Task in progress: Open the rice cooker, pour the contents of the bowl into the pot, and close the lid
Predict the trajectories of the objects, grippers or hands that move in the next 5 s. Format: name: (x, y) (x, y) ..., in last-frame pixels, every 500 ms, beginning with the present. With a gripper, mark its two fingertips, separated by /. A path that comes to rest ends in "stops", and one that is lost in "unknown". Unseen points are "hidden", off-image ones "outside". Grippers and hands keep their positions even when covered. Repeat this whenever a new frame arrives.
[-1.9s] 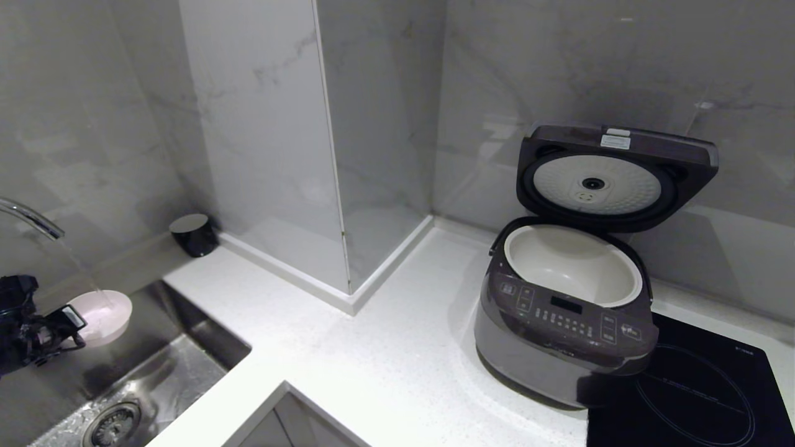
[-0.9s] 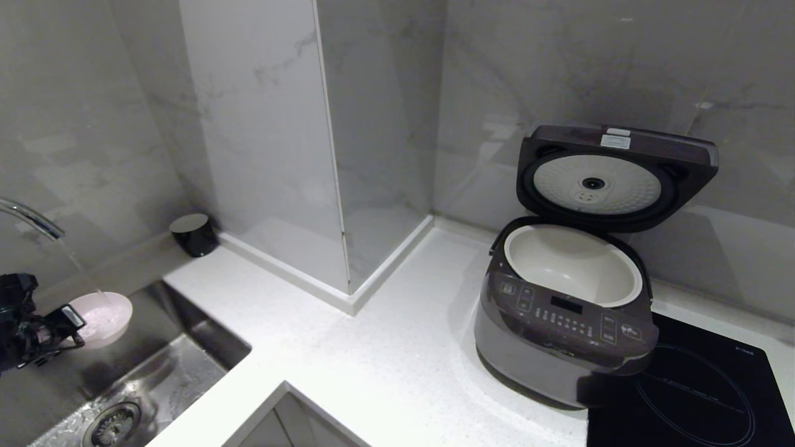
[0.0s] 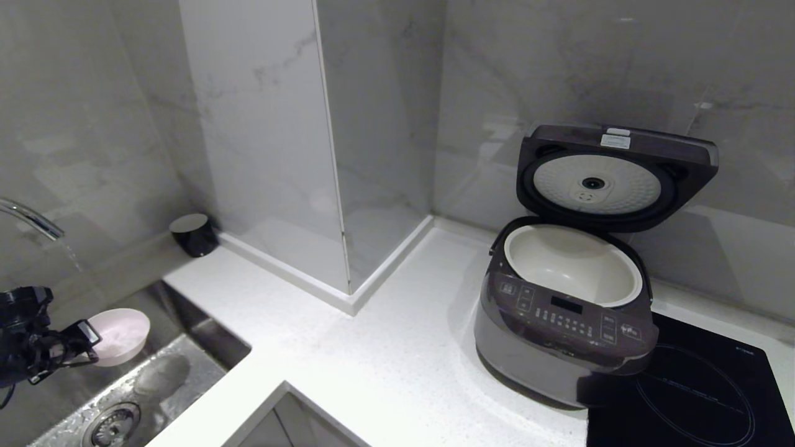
pink bowl: (116, 337) (124, 340) (139, 342) (157, 337) (209, 323) (266, 324) (311, 332) (348, 341) (362, 349) stops
left gripper: (98, 358)/(93, 363) (102, 361)/(97, 366) (115, 363)/(110, 369) (131, 358)/(126, 364) (180, 330)/(174, 335) (239, 323)/(233, 328) (287, 327)/(280, 332) (327, 333)/(320, 337) (346, 341)/(336, 343) (348, 339)/(337, 342) (327, 328)/(320, 334)

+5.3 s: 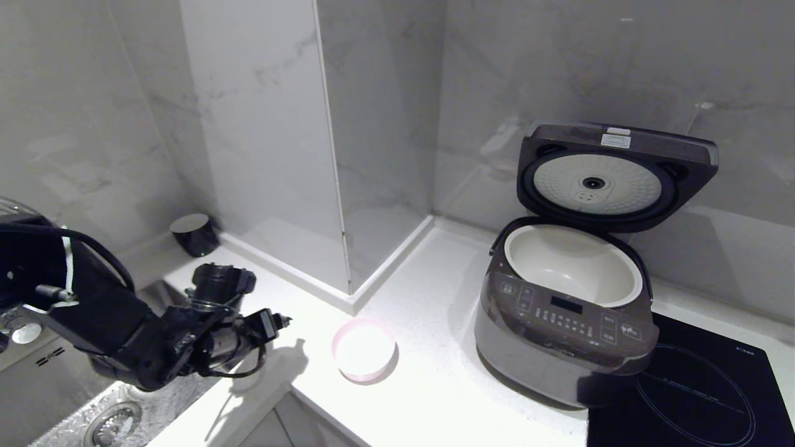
left gripper: (292, 319)/(287, 325) (180, 337)/(175, 342) (65, 349)/(58, 353) outside (15, 310)/(6, 302) (12, 316)/(4, 306) (8, 323)/(2, 312) (6, 326)/(0, 315) (5, 330)/(0, 320) (5, 328)/(0, 318) (61, 329)/(54, 318)

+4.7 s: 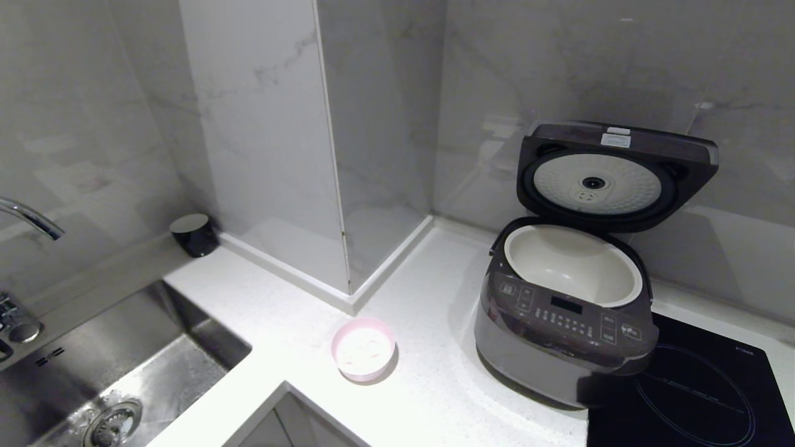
left gripper: (6, 324)/(0, 314) (108, 334)/(102, 322) (210, 344)/(204, 330) (262, 340)/(257, 331) (279, 329)/(275, 324) (297, 332)/(294, 324) (261, 314)/(258, 304) outside outside outside outside

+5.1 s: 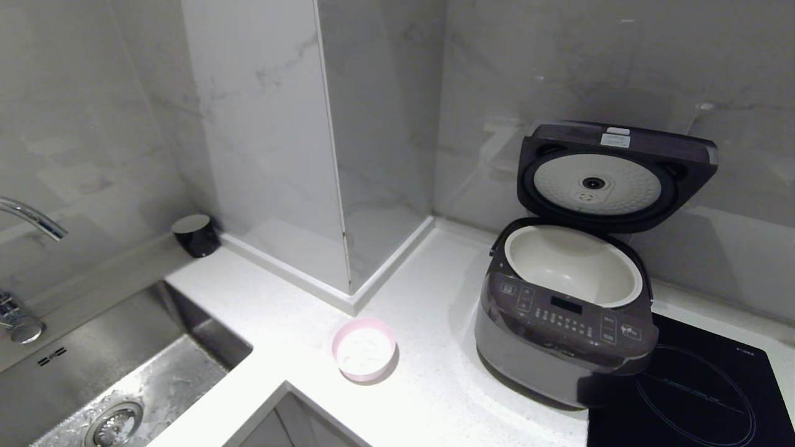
pink bowl: (364, 349) (321, 365) (186, 406) (163, 416) (149, 422) (149, 422) (159, 424) (175, 425) stops
left gripper: outside outside outside outside outside outside outside outside (24, 444)/(21, 436) (76, 432)/(73, 424) (121, 427)/(117, 420)

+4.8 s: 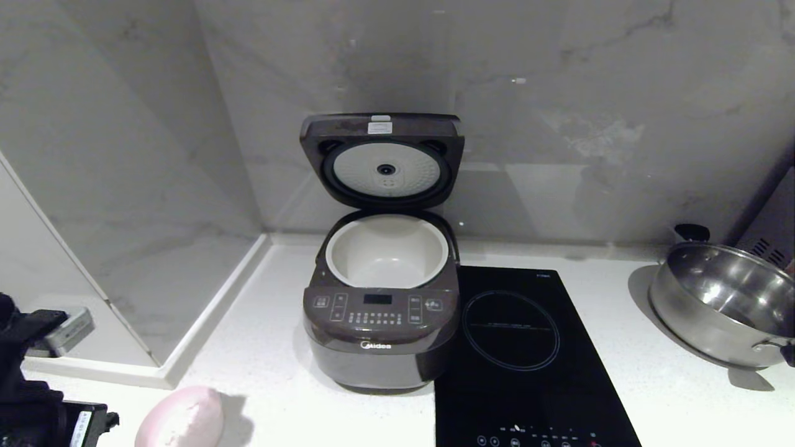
pink bowl: (179, 425) (179, 425) (179, 425) (179, 425) (179, 425) (179, 425) (174, 434) (171, 441) (174, 436) stops
left gripper: (119, 422)/(116, 413) (125, 434)/(119, 429) (130, 445)/(123, 445) (126, 444)/(119, 444) (121, 440)/(114, 441) (116, 436)/(110, 437) (113, 434)/(107, 436) (111, 437)/(105, 438) (110, 443)/(105, 444) (123, 444)/(117, 446) (146, 444)/(135, 446)

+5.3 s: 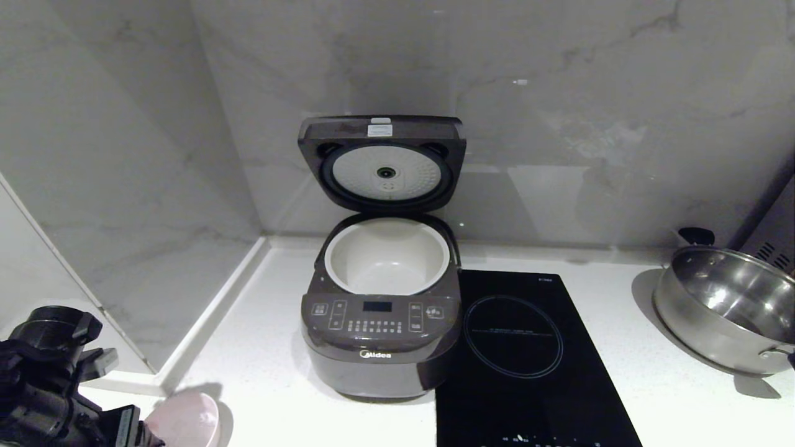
pink bowl: (175, 432) (175, 432) (175, 432) (175, 432) (173, 433) (177, 428) (176, 423) (178, 415) (181, 406) (186, 396) (191, 385)
left gripper: (165, 443)/(145, 446) (177, 428)/(141, 446) (173, 436)/(135, 446) (161, 443)/(138, 446) (145, 446)/(136, 446) (145, 441)/(136, 446) (142, 431)/(132, 438) (147, 422)/(134, 430) (151, 412)/(136, 421) (157, 399)/(140, 408) (161, 387)/(144, 396)

